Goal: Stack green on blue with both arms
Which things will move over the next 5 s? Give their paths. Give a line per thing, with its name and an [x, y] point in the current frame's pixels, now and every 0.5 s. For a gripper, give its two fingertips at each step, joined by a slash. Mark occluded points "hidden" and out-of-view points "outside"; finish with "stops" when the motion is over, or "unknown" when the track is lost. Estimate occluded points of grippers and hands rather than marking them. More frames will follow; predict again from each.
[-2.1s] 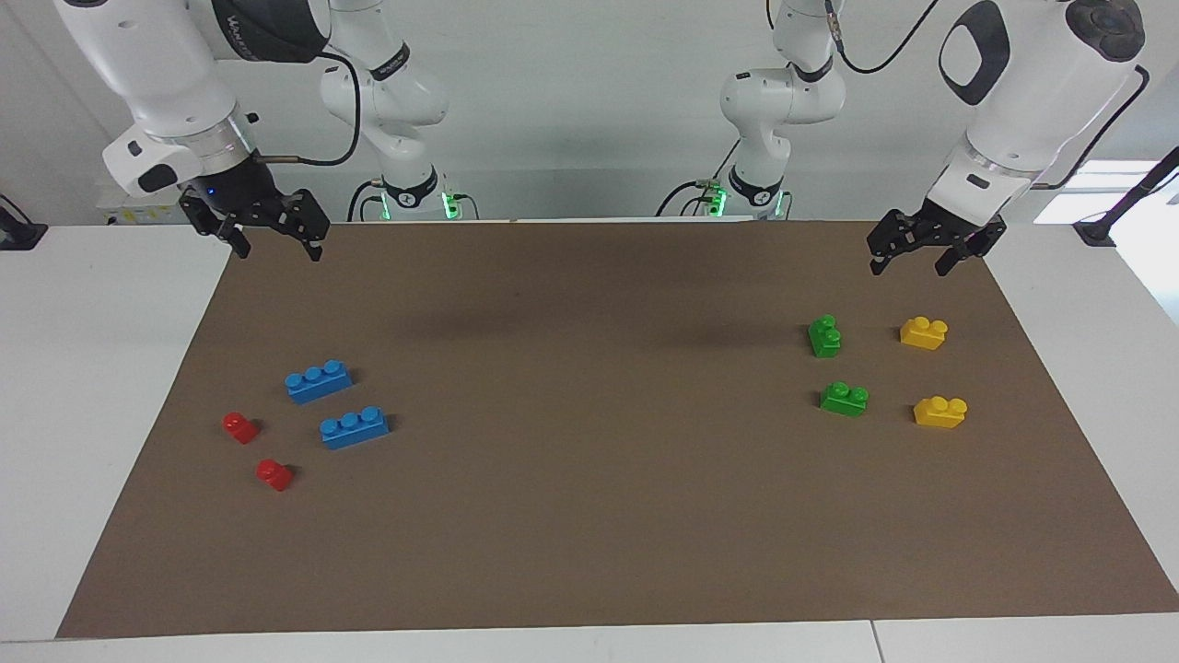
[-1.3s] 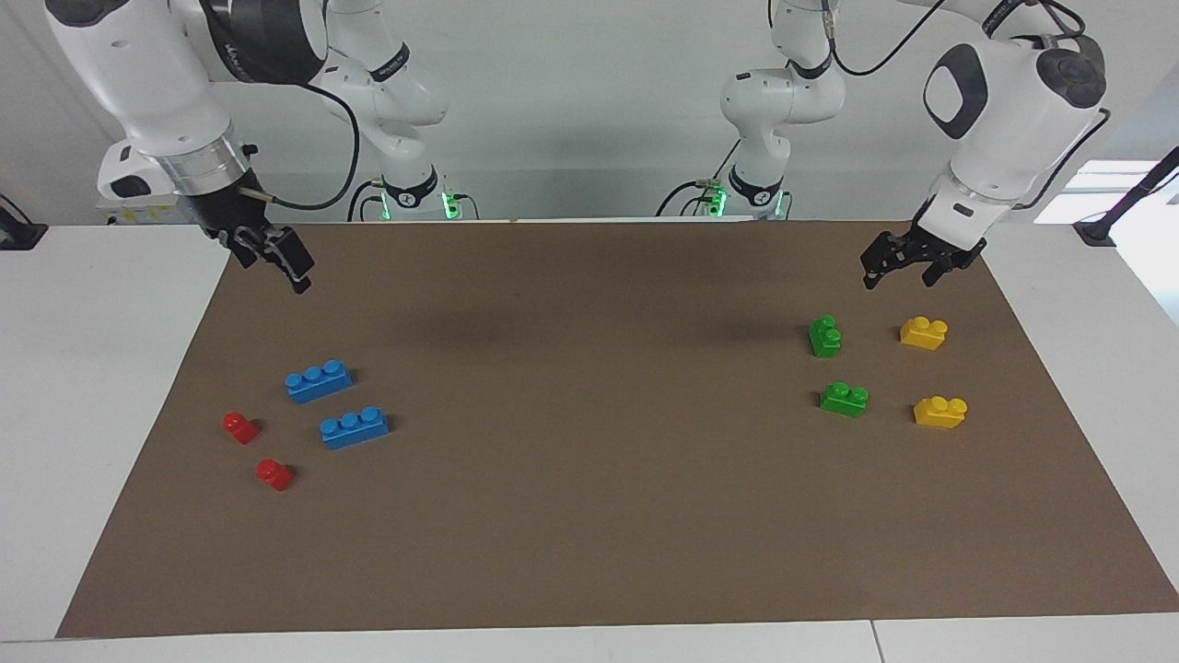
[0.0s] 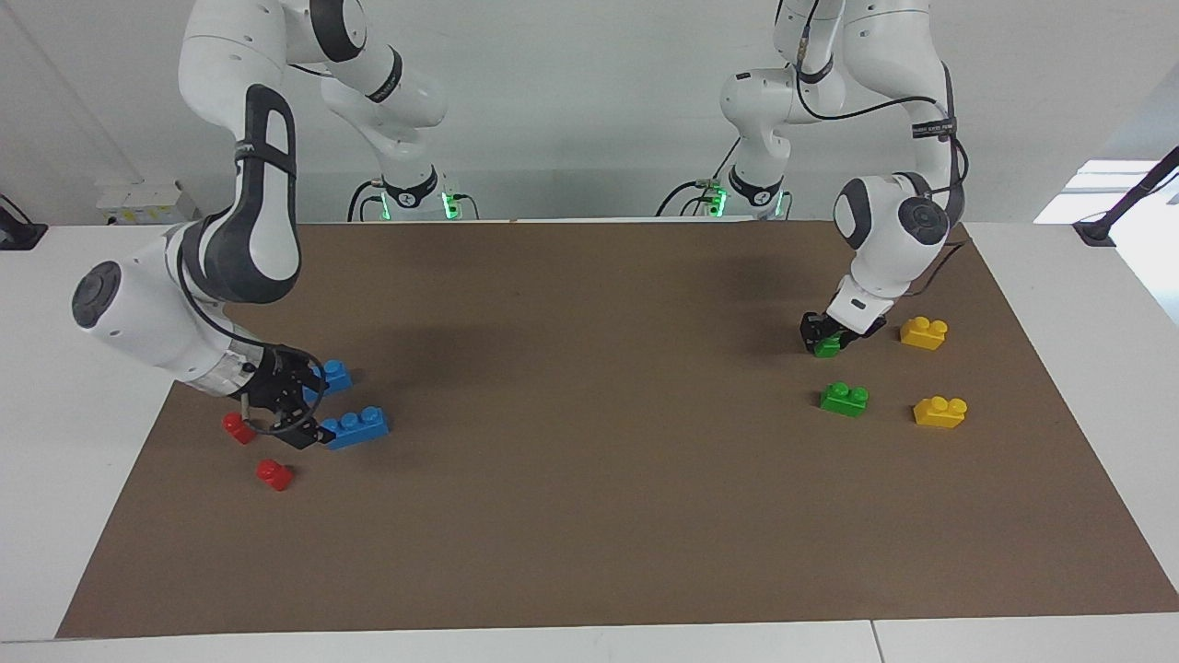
long blue brick: [354, 427] [354, 427] [354, 427] [354, 427] [354, 426] [428, 407] [562, 383] [599, 390] [607, 397] stops
green brick: [825, 335] [840, 313] [848, 272] [836, 251] [817, 246] [797, 254] [752, 270] [712, 297] [687, 337] [651, 371] [620, 386]
robot's left gripper: [809, 348]/[841, 346] [835, 324]/[851, 319] [850, 285]/[865, 276] [831, 249]/[841, 237] [824, 260]/[830, 246] [814, 267]/[815, 252] [762, 285]/[761, 269] [722, 308]/[719, 292] [694, 351]/[689, 334] [661, 390]/[657, 372] [633, 399]/[630, 382]
robot's right gripper: [325, 391]/[331, 437] [330, 399]/[335, 444] [330, 407]/[332, 451] [335, 424]/[336, 448] [336, 430]/[339, 445] [385, 412]/[387, 430] [550, 380]/[552, 398] [582, 393]/[583, 410] stops

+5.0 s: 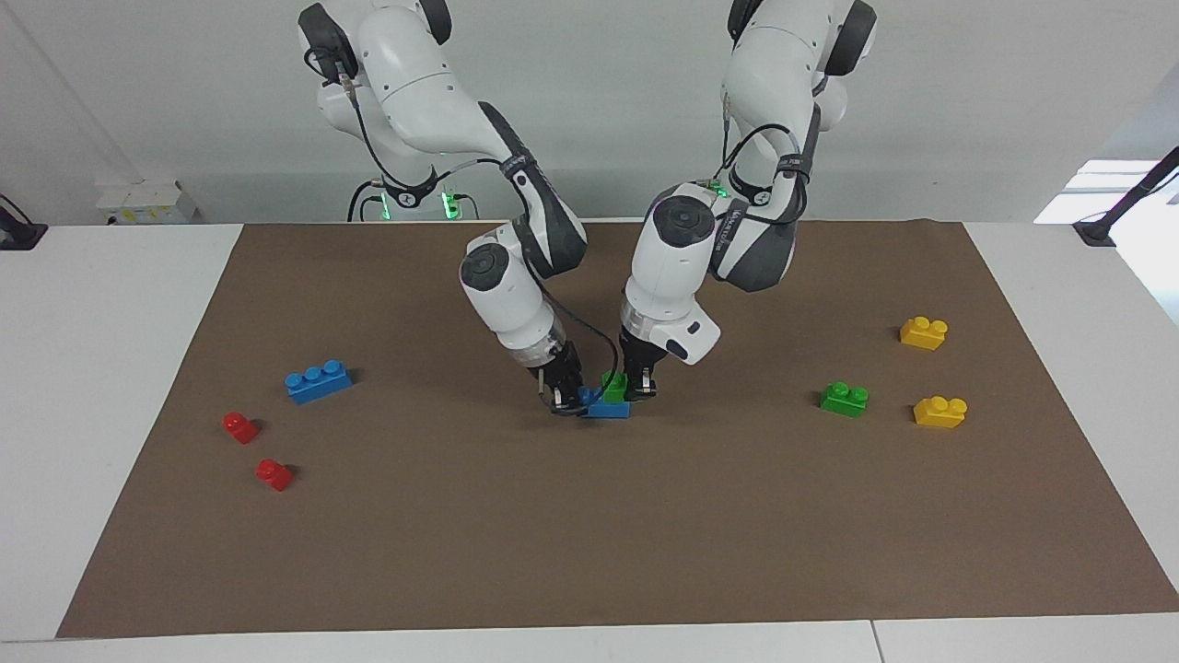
robot's left gripper: [632, 399]/[629, 383] [629, 401]/[627, 384] [620, 399]/[618, 383] [617, 403]/[616, 387] [624, 410]/[622, 386] [669, 402]/[657, 357] [771, 348]/[763, 301] [884, 312]/[891, 270] [879, 285]/[920, 262] [871, 286]/[921, 270] [870, 287]/[920, 272]
robot's right gripper: [584, 399]/[583, 415] [583, 399]/[583, 415] [583, 399]/[583, 415] [582, 399]/[582, 415] [582, 399]/[582, 415] [576, 386]/[573, 428] [519, 384]/[517, 430] [383, 377]/[410, 404] [295, 328]/[351, 334] [291, 271]/[354, 273] [279, 272]/[343, 275]

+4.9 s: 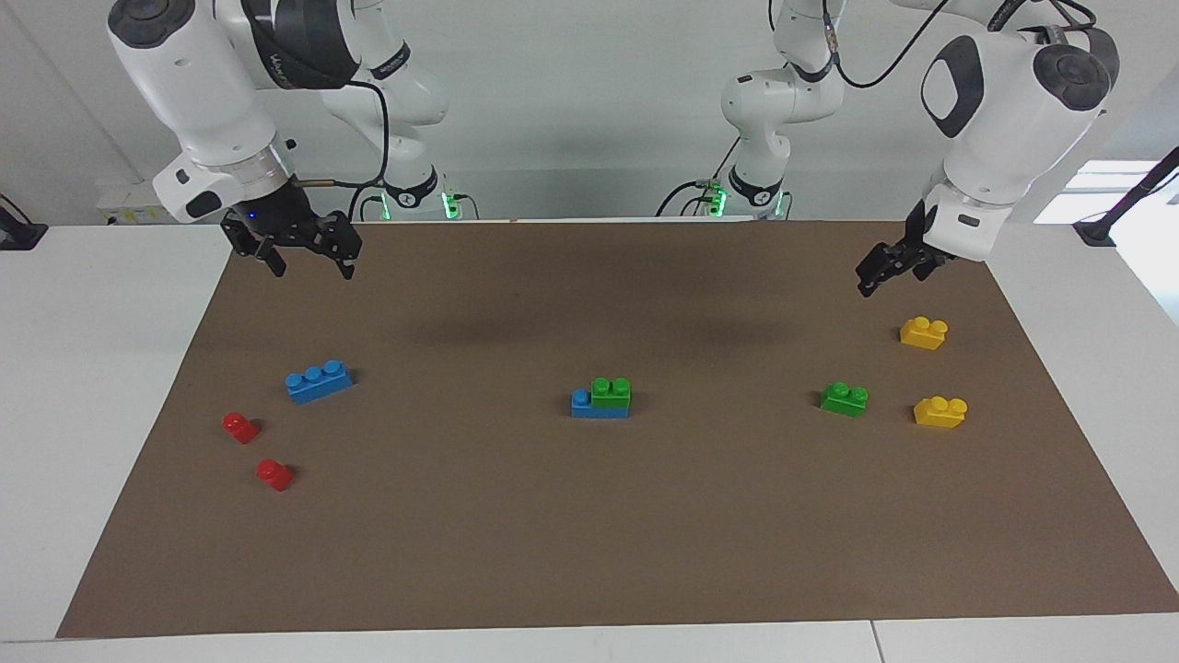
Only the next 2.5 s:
robot's left gripper: [868, 291]/[918, 276] [836, 268]/[889, 255] [843, 267]/[897, 258] [837, 269]/[893, 261] [851, 266]/[905, 256] [856, 252]/[913, 245]
robot's right gripper: [284, 272]/[347, 274] [267, 273]/[329, 277] [250, 274]/[314, 276] [239, 273]/[301, 276] [238, 271]/[300, 275] [228, 273]/[292, 279]

